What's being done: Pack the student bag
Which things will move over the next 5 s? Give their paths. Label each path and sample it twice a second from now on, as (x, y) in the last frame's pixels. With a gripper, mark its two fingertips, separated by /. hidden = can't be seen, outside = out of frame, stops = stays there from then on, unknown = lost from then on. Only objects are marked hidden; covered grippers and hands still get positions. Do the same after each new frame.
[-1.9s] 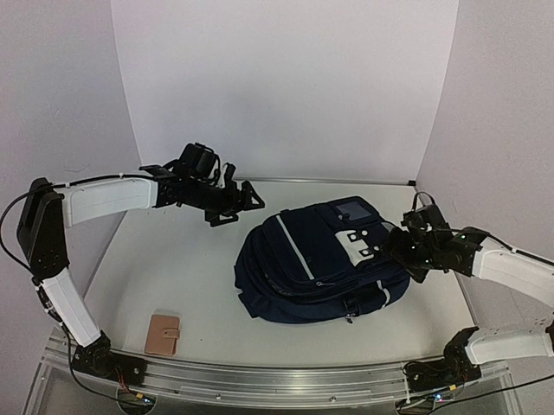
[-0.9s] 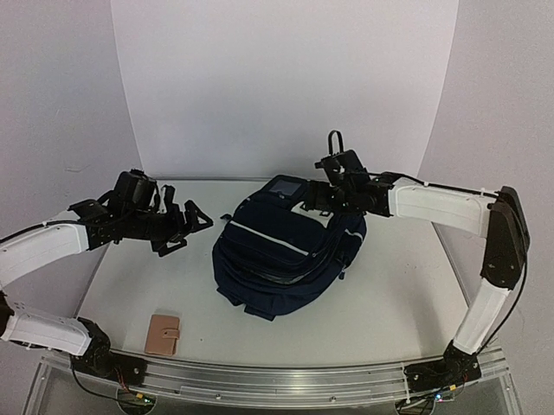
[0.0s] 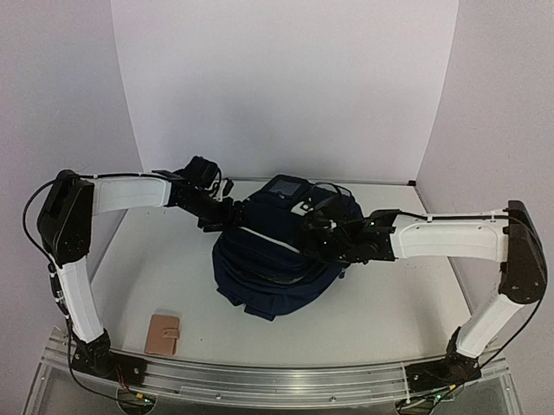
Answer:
navy blue backpack: (286, 247) (292, 252) (292, 254) (290, 254) (290, 254) (289, 254) (288, 254) (288, 264) (282, 267) stops
left gripper: (248, 216)/(235, 227) (262, 252)/(253, 262) (252, 270)/(243, 279) (237, 270)/(228, 277) (238, 271)/(232, 276) (241, 274)/(237, 278) (241, 277)/(238, 281) (248, 301)/(244, 303) (239, 298)/(236, 301) (235, 296)/(232, 299) (234, 296)/(230, 298)
right gripper: (299, 245)/(304, 252) (319, 232)/(322, 240) (324, 221)/(328, 230) (333, 231)/(339, 240) (343, 241)/(347, 249) (344, 241)/(348, 249) (345, 241)/(348, 249) (344, 241)/(348, 249) (332, 232)/(337, 244) (264, 282)/(273, 298) (233, 300)/(241, 315)

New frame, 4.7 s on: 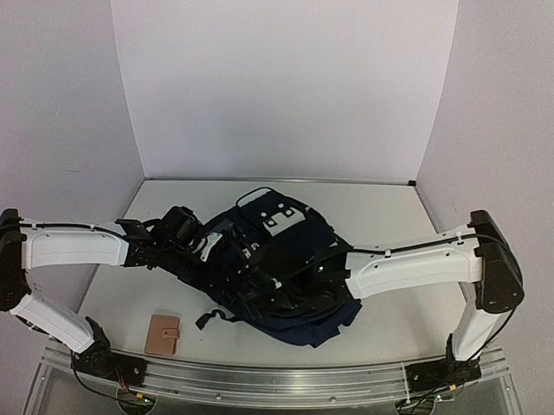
navy blue backpack: (278, 268) (278, 268) (274, 267) (270, 264) (269, 261) (269, 261) (269, 261) (270, 260) (272, 259) stops
left gripper: (234, 296)/(230, 298) (234, 296)/(230, 298) (229, 292)/(226, 295) (219, 294)/(215, 298) (211, 284)/(204, 291) (216, 276)/(210, 281) (220, 278)/(214, 282) (223, 278)/(218, 283) (226, 278)/(221, 284) (229, 273)/(223, 279) (231, 268)/(226, 274)
right gripper: (241, 298)/(252, 316) (229, 301)/(235, 315) (215, 301)/(220, 313) (212, 293)/(216, 304) (214, 283)/(220, 296) (217, 282)/(223, 295) (217, 282)/(223, 295) (228, 283)/(234, 295) (243, 284)/(248, 295) (251, 282)/(255, 293) (258, 281)/(262, 291)

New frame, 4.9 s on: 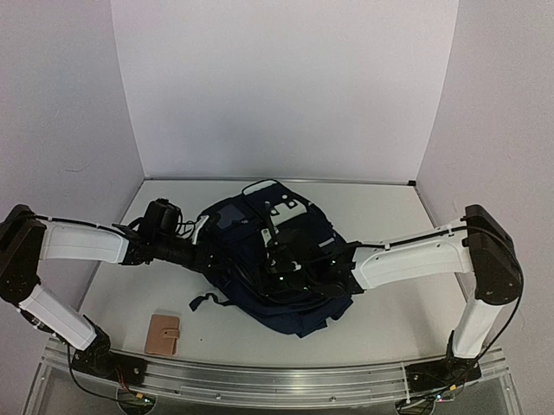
left gripper: (231, 267)/(226, 273) (233, 272)/(227, 279) (234, 275)/(228, 282) (235, 272)/(229, 279) (235, 270)/(229, 276) (234, 269)/(229, 275) (234, 269)/(229, 276) (237, 273)/(231, 281) (245, 284)/(236, 292) (258, 285)/(247, 295) (259, 292)/(244, 304)
right gripper: (258, 281)/(261, 291) (258, 281)/(262, 291) (259, 281)/(263, 291) (261, 280)/(264, 291) (261, 280)/(265, 290) (261, 280)/(265, 290) (261, 280)/(265, 290) (259, 280)/(262, 291) (252, 281)/(257, 291) (261, 284)/(265, 293) (280, 286)/(285, 296)

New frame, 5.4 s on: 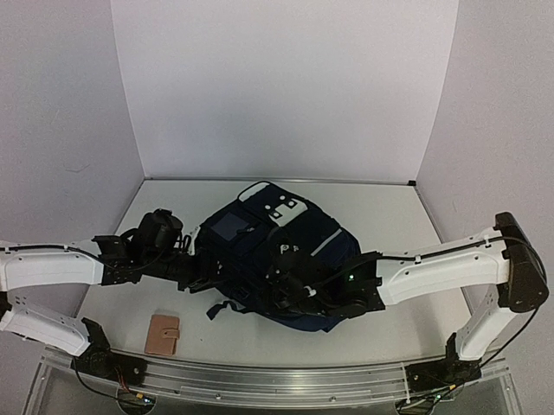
navy blue backpack: (278, 258) (278, 257) (279, 254) (280, 251) (279, 247) (279, 244) (281, 240) (282, 237) (278, 236) (273, 236) (258, 235)
left gripper: (235, 271)/(218, 284) (224, 257)/(211, 276) (228, 259)/(219, 271) (229, 260)/(222, 268) (227, 255)/(221, 261) (229, 255)/(223, 262) (236, 265)/(229, 275) (244, 275)/(235, 288) (235, 271)/(228, 282) (222, 265)/(218, 270) (197, 253)/(195, 256)
right gripper: (266, 292)/(273, 306) (240, 293)/(246, 307) (233, 299)/(237, 307) (230, 301)/(233, 306) (255, 298)/(258, 305) (278, 293)/(281, 302) (282, 289)/(285, 298) (286, 285)/(288, 294) (293, 279)/(296, 287) (301, 272)/(304, 280) (302, 258)/(304, 265)

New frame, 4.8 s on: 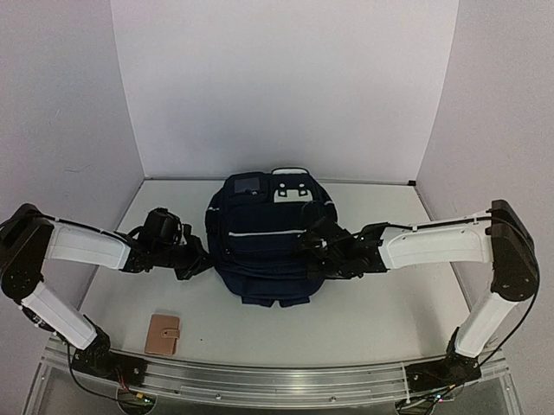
navy blue backpack: (270, 236) (255, 235) (253, 235) (253, 235) (253, 235) (254, 238) (251, 244) (243, 250) (241, 253) stops
left gripper: (215, 261)/(212, 265) (196, 241)/(190, 249) (229, 240)/(219, 254) (274, 253)/(263, 266) (295, 252)/(282, 266) (284, 256)/(272, 271) (264, 255)/(253, 269) (246, 256)/(236, 265) (240, 257)/(231, 265) stops
right gripper: (306, 268)/(308, 276) (299, 258)/(301, 265) (296, 262)/(299, 269) (297, 263)/(300, 270) (299, 263)/(301, 270) (304, 249)/(306, 257) (315, 234)/(318, 242) (296, 233)/(305, 247) (272, 243)/(284, 255) (259, 252)/(270, 260) (258, 255)/(269, 262)

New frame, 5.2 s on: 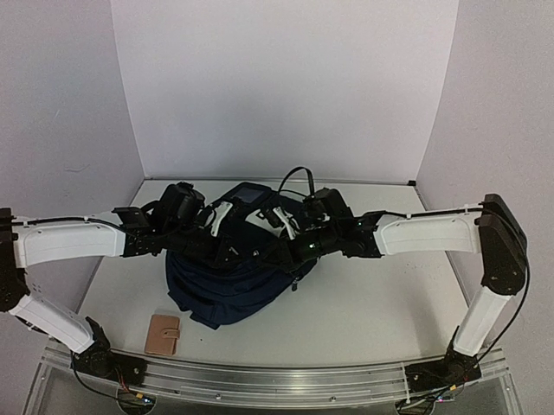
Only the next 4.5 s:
navy blue backpack: (240, 254) (242, 254) (243, 255) (247, 255) (252, 256) (258, 257) (263, 258) (265, 258) (267, 253) (268, 252)
left gripper: (240, 257)/(230, 265) (246, 245)/(238, 257) (200, 220)/(190, 232) (197, 243)/(192, 248) (201, 246)/(196, 251) (207, 247)/(202, 254) (214, 246)/(208, 253) (214, 241)/(208, 248) (219, 233)/(215, 237) (222, 228)/(218, 230)
right gripper: (258, 256)/(268, 264) (273, 267)/(279, 276) (279, 264)/(284, 273) (282, 264)/(287, 273) (257, 280)/(263, 294) (230, 286)/(239, 304) (211, 281)/(221, 302) (222, 287)/(235, 305) (248, 270)/(261, 287) (257, 253)/(273, 272)

